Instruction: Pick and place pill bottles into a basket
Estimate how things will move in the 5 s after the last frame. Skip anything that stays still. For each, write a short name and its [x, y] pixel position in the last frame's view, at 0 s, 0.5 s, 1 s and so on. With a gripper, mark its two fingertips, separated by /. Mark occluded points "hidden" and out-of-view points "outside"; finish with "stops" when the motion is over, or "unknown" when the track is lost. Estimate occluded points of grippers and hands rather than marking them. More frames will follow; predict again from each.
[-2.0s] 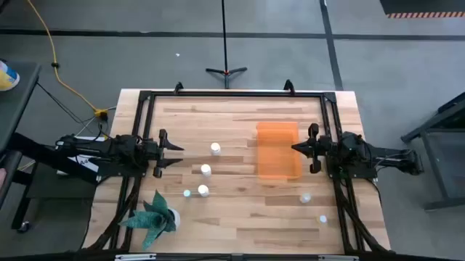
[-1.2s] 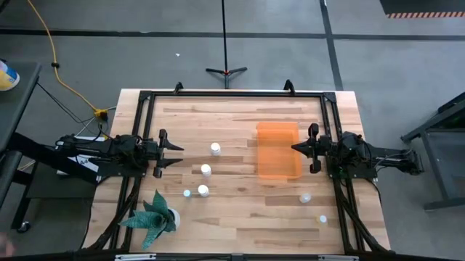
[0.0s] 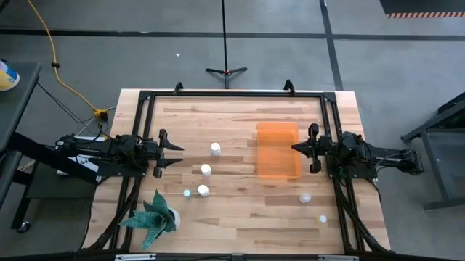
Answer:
robot's right gripper: [292, 146]/[292, 146] [292, 147]/[292, 147] [292, 147]/[292, 147] [292, 147]/[292, 147] [292, 147]/[292, 147] [292, 146]/[292, 146] [293, 136]/[293, 136] [295, 131]/[295, 131] [300, 139]/[300, 137] [301, 159]/[297, 146] [288, 168]/[285, 156]

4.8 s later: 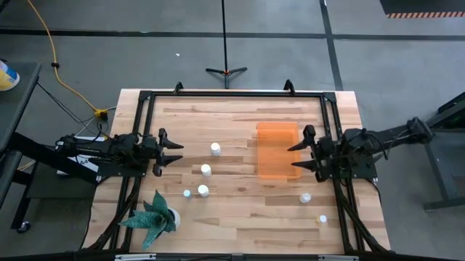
robot's right gripper: [292, 163]/[288, 151] [285, 181]/[283, 168] [291, 198]/[292, 187] [304, 200]/[309, 191] [303, 201]/[308, 192] [304, 200]/[309, 191] [304, 201]/[308, 192] [304, 201]/[308, 193] [304, 203]/[307, 197] [285, 203]/[286, 196] [282, 178]/[283, 171]

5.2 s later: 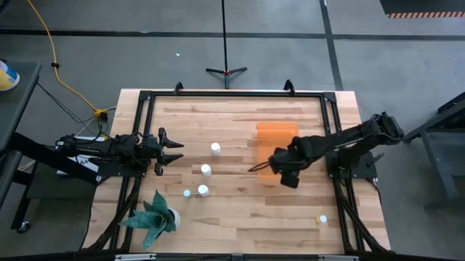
robot's right gripper: [289, 168]/[291, 162] [290, 171]/[291, 165] [291, 174]/[292, 168] [290, 169]/[292, 161] [283, 182]/[284, 173] [307, 210]/[310, 201] [317, 223]/[322, 215] stops

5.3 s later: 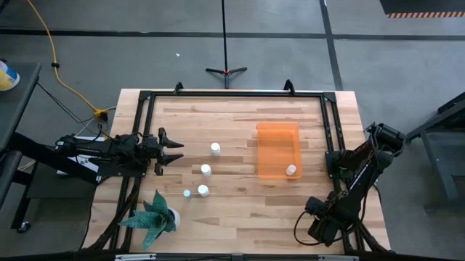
robot's right gripper: [319, 223]/[324, 215] [320, 222]/[323, 217] [313, 218]/[315, 213] [288, 202]/[289, 196] [278, 169]/[279, 163] [278, 168]/[279, 163] [281, 170]/[281, 165] [281, 171]/[282, 163] [273, 155]/[275, 147] [283, 162]/[283, 154] [290, 163]/[289, 157]

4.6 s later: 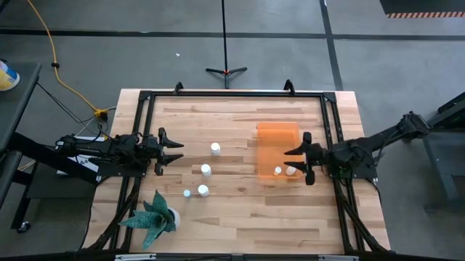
robot's left gripper: [184, 145]/[183, 156] [184, 145]/[183, 156] [184, 145]/[183, 156] [184, 146]/[183, 156] [183, 144]/[181, 155] [179, 138]/[178, 150] [184, 131]/[185, 143] [193, 138]/[193, 149] [207, 137]/[208, 148] [215, 140]/[217, 151] [217, 136]/[220, 152]
robot's right gripper: [284, 162]/[284, 154] [291, 161]/[291, 155] [298, 155]/[298, 151] [297, 155]/[297, 151] [296, 151]/[296, 147] stops

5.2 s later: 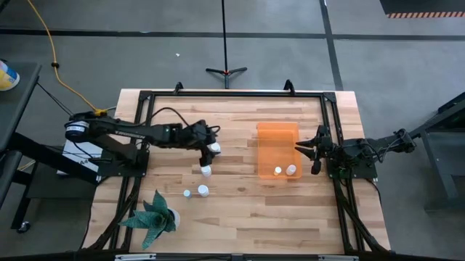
white pill bottle with wide cap: [216, 149] [217, 149] [220, 148] [230, 143] [242, 141] [259, 146] [266, 150] stops
robot's left gripper: [217, 136]/[221, 153] [217, 140]/[220, 156] [217, 143]/[219, 155] [223, 142]/[224, 151] [246, 133]/[247, 143] [268, 140]/[267, 150] [269, 145]/[269, 155] [269, 146]/[268, 157] [261, 140]/[260, 154] [214, 160]/[214, 173] [206, 162]/[206, 175]

